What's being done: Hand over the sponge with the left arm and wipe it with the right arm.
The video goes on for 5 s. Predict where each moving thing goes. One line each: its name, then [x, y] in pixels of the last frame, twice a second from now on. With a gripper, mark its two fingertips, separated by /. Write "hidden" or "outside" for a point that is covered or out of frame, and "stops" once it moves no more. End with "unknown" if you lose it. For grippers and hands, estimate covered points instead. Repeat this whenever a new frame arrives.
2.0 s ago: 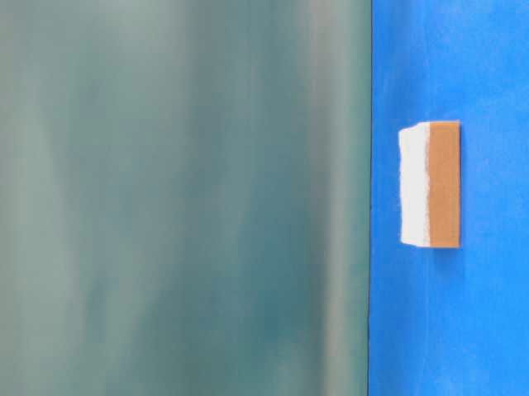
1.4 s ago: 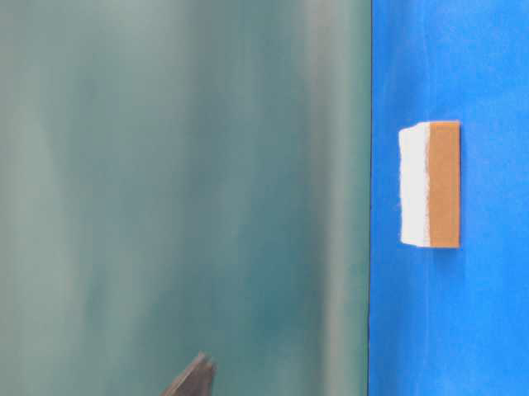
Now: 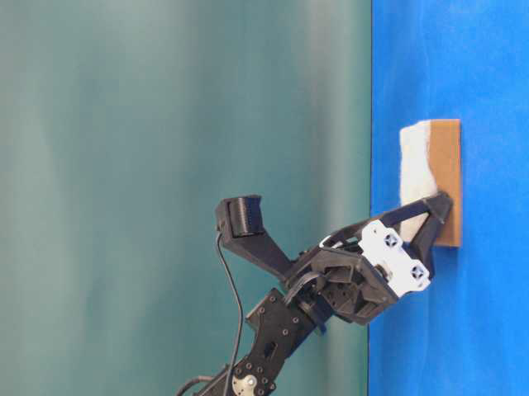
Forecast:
white and brown sponge: [431, 183] [387, 188] [343, 193] [320, 194] [325, 191] [332, 192] [337, 195] [340, 198] [344, 199] [354, 195] [414, 186]
left gripper: [450, 198]/[440, 198] [400, 206]/[392, 205] [351, 213]/[344, 213] [324, 217]/[318, 216] [329, 216]/[323, 215] [334, 217]/[327, 215] [335, 217]/[329, 216] [335, 219]/[326, 214] [302, 247]/[291, 238] [225, 316]/[213, 309] [179, 360]/[168, 353]
right gripper: outside outside outside outside [215, 59]/[210, 80] [281, 117]/[267, 130] [358, 165]/[321, 168] [361, 171]/[331, 170] [355, 167]/[344, 165] [363, 161]/[353, 159] [423, 154]/[413, 152]

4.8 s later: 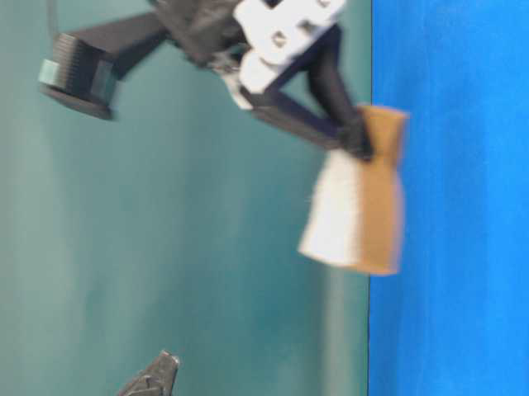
white and brown sponge: [360, 192] [500, 176] [474, 175] [441, 167] [485, 171] [527, 176] [483, 170] [448, 164] [504, 168] [519, 170] [502, 171]
left gripper: [177, 359]/[165, 352] [183, 361]/[171, 353] [184, 361]/[172, 353] [188, 363]/[175, 354] [189, 364]/[176, 355] stops
right gripper: [368, 158]/[358, 156] [514, 148]/[502, 147] [482, 150]/[473, 148] [450, 145]/[442, 143] [489, 143]/[485, 142] [527, 146]/[527, 144] [486, 145]/[483, 143] [454, 140]/[448, 139] [506, 132]/[504, 131] [524, 132]/[518, 132] [516, 138]/[497, 140]

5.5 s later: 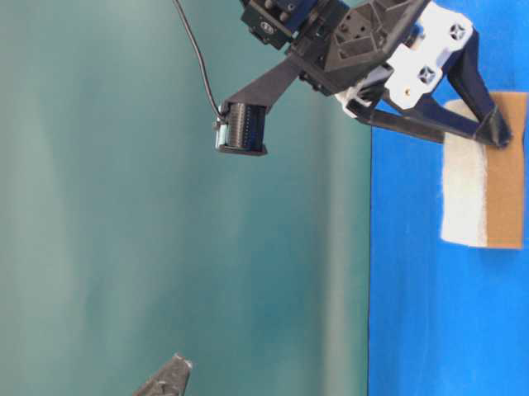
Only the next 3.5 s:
right gripper: [507, 145]/[476, 148] [417, 142]/[389, 145] [333, 131]/[307, 136] [278, 102]/[258, 115] [205, 55]/[197, 73] outside outside outside

